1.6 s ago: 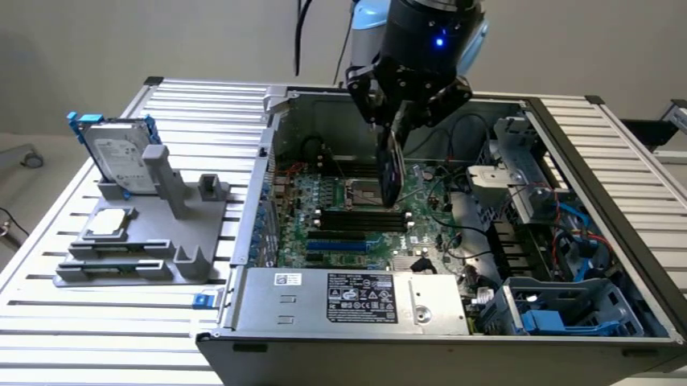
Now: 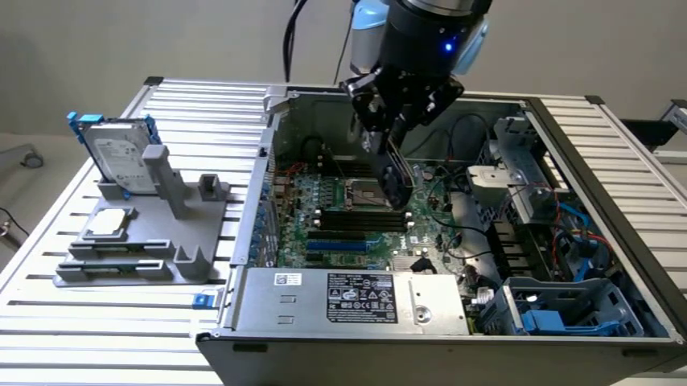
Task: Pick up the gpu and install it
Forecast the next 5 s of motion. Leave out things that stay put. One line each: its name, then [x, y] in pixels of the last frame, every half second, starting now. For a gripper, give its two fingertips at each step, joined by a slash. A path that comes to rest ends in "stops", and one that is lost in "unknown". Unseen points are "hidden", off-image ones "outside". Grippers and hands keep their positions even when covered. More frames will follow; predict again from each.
gripper: [389, 146]/[377, 148] [387, 147]/[376, 149] [386, 148]/[375, 151] [385, 149]/[375, 153] [384, 151]/[375, 155] [383, 152]/[375, 157] [383, 151]/[375, 157] [386, 151]/[379, 157] [392, 151]/[386, 159] stops

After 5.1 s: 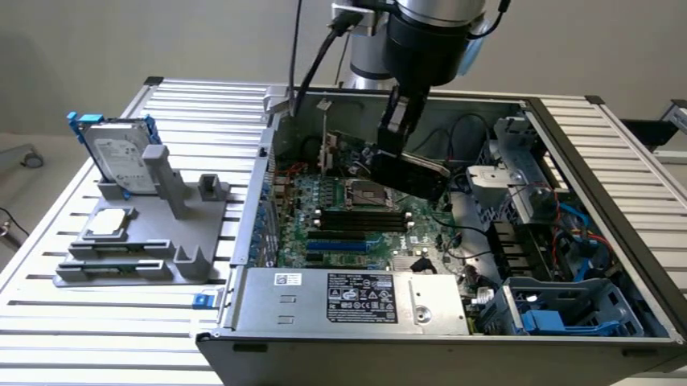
black graphics card: [384, 165] [383, 168] [383, 170] [382, 172] [380, 174] [371, 176] [360, 177] [351, 179] [351, 185] [351, 191] [351, 193]
gripper: [390, 155]/[387, 163] [389, 157]/[387, 165] [388, 159]/[387, 167] [387, 160]/[387, 169] [386, 162]/[386, 171] [374, 162]/[375, 171] [359, 164]/[359, 173] [356, 166]/[356, 175] [356, 174]/[357, 183] [356, 181]/[357, 191] [356, 182]/[357, 191]

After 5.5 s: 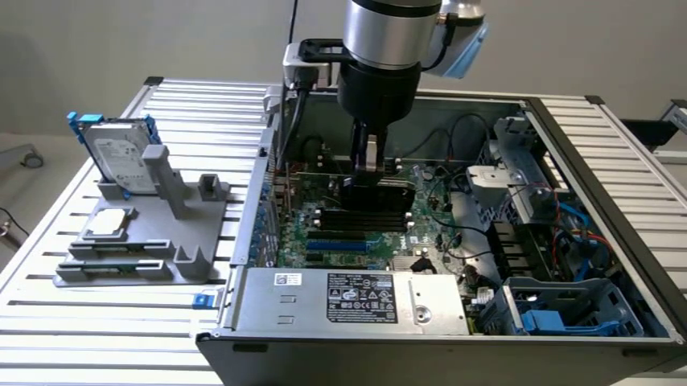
black graphics card: [351, 193] [350, 194] [349, 196] [348, 200] [346, 206] [344, 211] [342, 215] [342, 218] [341, 219] [337, 221] [335, 222]
gripper: [356, 182]/[357, 191] [356, 182]/[356, 192] [355, 183]/[355, 193] [354, 188]/[354, 197] [352, 193]/[353, 202] [351, 199]/[351, 208] [349, 204]/[350, 213] [348, 207]/[349, 217] [348, 208]/[348, 218] [343, 208]/[344, 218] [343, 211]/[343, 220]

